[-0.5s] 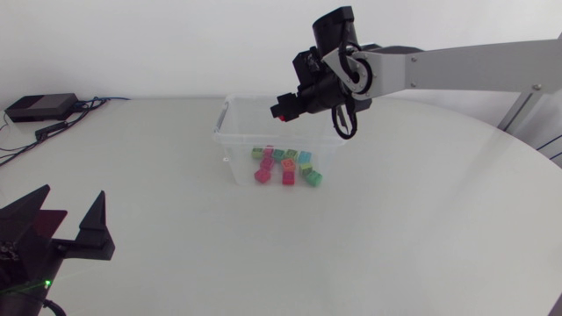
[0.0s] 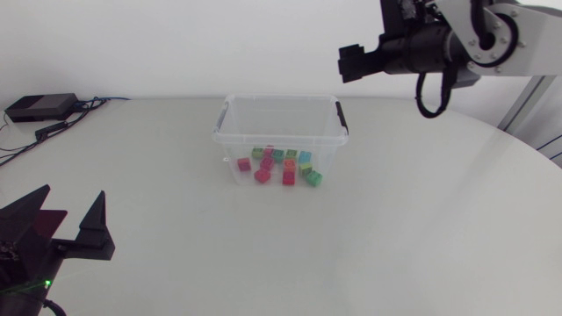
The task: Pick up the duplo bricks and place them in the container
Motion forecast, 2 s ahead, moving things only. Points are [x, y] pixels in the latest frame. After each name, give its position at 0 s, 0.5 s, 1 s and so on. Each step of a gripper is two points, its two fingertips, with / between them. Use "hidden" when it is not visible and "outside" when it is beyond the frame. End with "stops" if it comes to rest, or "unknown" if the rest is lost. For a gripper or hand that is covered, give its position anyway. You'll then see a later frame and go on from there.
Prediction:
robot's left gripper: [54, 188]/[112, 196] [56, 189]/[113, 196] [40, 196]/[93, 190] [50, 195]/[102, 192] [67, 194]/[116, 196]
robot's right gripper: [337, 71]/[377, 62] [397, 87]/[444, 76] [429, 127]/[483, 115] [449, 159]/[507, 151] [441, 192]/[492, 191]

